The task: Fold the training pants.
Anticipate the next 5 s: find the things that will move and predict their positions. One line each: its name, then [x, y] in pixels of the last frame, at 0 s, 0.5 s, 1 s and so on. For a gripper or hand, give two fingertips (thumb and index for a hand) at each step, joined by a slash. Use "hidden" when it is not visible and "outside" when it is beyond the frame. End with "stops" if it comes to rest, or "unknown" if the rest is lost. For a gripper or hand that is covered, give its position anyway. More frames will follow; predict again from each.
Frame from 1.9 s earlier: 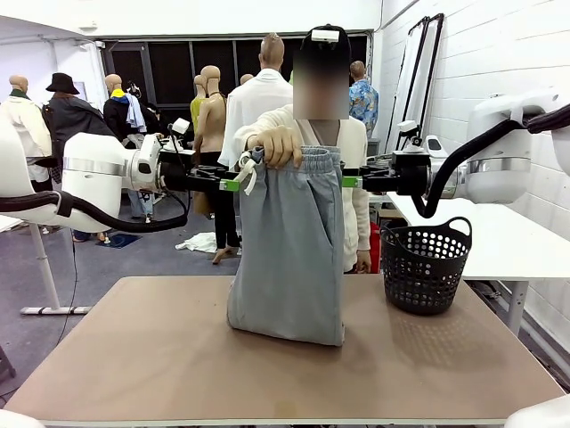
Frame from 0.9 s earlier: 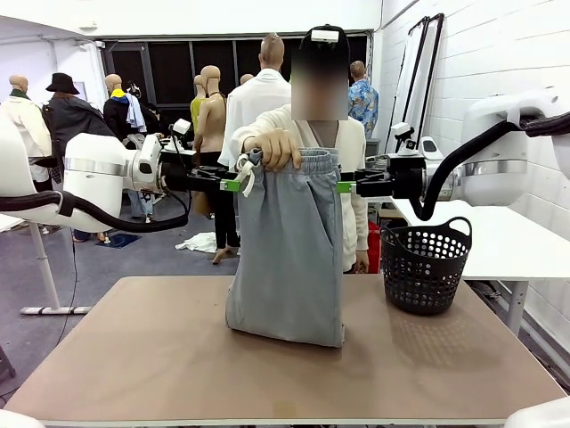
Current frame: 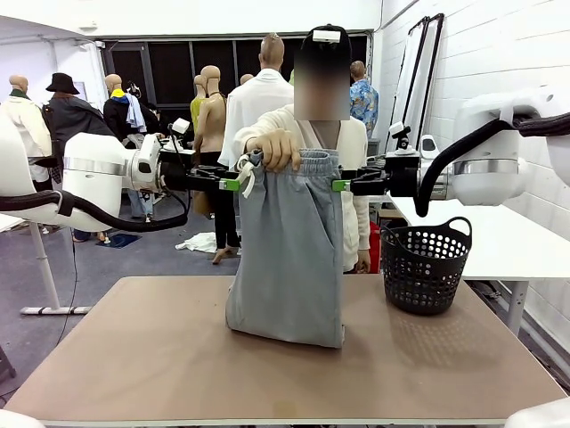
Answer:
hand on the left: [296, 159]/[296, 171] [296, 160]/[297, 173] [294, 161]/[294, 173] [292, 161]/[291, 174] [291, 162]/[289, 175] [292, 164]/[290, 177] stops
robot's left gripper: [239, 187]/[242, 178] [239, 188]/[241, 179] [245, 192]/[248, 182] [254, 192]/[257, 180] [259, 193]/[265, 182] [261, 193]/[267, 182] [262, 192]/[268, 182] [263, 192]/[268, 183] [266, 195]/[271, 187] [269, 194]/[272, 187] [272, 190]/[273, 185]
robot's right gripper: [340, 177]/[333, 185] [334, 182]/[329, 190] [330, 180]/[325, 187] [323, 178]/[320, 185] [316, 180]/[314, 187] [320, 188]/[323, 193] [318, 189]/[323, 194] [310, 192]/[315, 198] [305, 188]/[306, 195] [300, 185]/[301, 192] [302, 183]/[301, 189]

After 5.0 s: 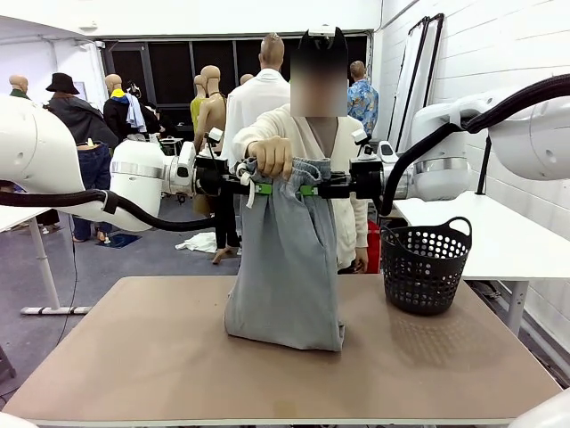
hand on the left: [289, 166]/[286, 179] [289, 161]/[288, 174] [289, 156]/[287, 168] [289, 155]/[288, 166] [289, 154]/[288, 165] [291, 145]/[283, 153] outside outside outside outside outside
robot's right gripper: [302, 183]/[301, 189] [303, 181]/[302, 183] stops

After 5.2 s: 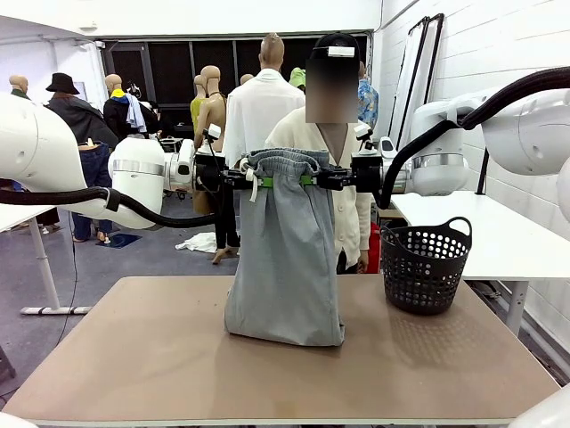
gray training pants: [284, 251] [284, 251] [283, 252] [282, 248] [281, 244] [280, 239] [280, 227] [280, 216] [278, 228] [277, 241] [277, 248]
black perforated basket: [425, 267] [425, 267] [425, 267] [413, 247] [401, 228] [395, 211] [416, 204] [438, 197] [448, 202] [453, 207] [453, 207]
hand on the left: outside outside outside outside outside [403, 195]/[407, 209] [425, 188]/[431, 200] [447, 181]/[456, 190] [453, 185]/[461, 195] [447, 195]/[453, 205] [429, 208]/[432, 219]
hand on the right: [359, 269]/[363, 275] [369, 270]/[377, 274] [428, 222]/[446, 222] [412, 209]/[427, 208] [395, 195]/[407, 195] [385, 183]/[395, 183] [403, 175]/[413, 177] [421, 167]/[431, 172] [428, 172]/[438, 178] [430, 177]/[440, 183] outside
robot's left gripper: [274, 183]/[273, 182] [274, 183]/[273, 182] [271, 186]/[271, 185] [270, 175]/[269, 175] [269, 173]/[269, 172] [269, 173]/[269, 172] [272, 159]/[272, 159] [272, 148]/[272, 148] [270, 173]/[269, 173] [267, 196]/[266, 197] [267, 221]/[266, 222]
robot's right gripper: [301, 178]/[301, 179] [301, 178]/[301, 179] [302, 180]/[302, 181] [297, 170]/[297, 171] [295, 168]/[294, 169] [295, 168]/[295, 168] [289, 155]/[289, 156] [284, 145]/[284, 146] [286, 170]/[286, 171] [288, 192]/[288, 192] [293, 217]/[292, 217]

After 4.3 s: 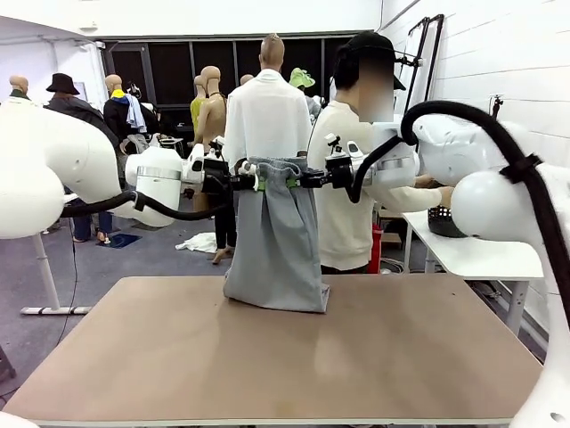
gray training pants: [277, 238] [277, 246] [276, 253] [276, 260] [275, 278] [274, 286] [273, 291] [273, 291] [273, 294] [273, 298] [273, 301]
hand on the left: [454, 189]/[461, 200] [436, 203]/[441, 214] [418, 216]/[420, 228] [400, 230]/[399, 242] outside outside outside outside outside outside outside
robot's left gripper: [268, 184]/[267, 185] [267, 214]/[267, 215] [267, 220]/[266, 221] [265, 229]/[265, 230] [260, 255]/[259, 257] [263, 269]/[262, 271] [263, 266]/[262, 268] [264, 265]/[263, 267] [262, 269]/[262, 272] [261, 276]/[261, 278] [261, 282]/[261, 284]
robot's right gripper: [287, 181]/[287, 181] [292, 210]/[292, 210] [293, 216]/[293, 216] [293, 224]/[293, 224] [293, 253]/[293, 252] [296, 267]/[296, 266] [295, 267]/[295, 265] [295, 269]/[294, 267] [293, 274]/[292, 272] [293, 280]/[293, 278] [294, 284]/[293, 282]

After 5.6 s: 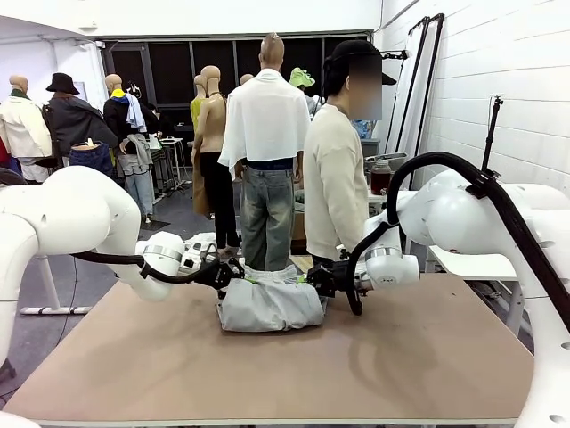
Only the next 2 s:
robot's left gripper: [256, 283]/[255, 287] [244, 270]/[239, 287] [221, 264]/[213, 292] stops
robot's right gripper: [299, 287]/[296, 282] [313, 285]/[305, 270] [322, 281]/[311, 263] stops

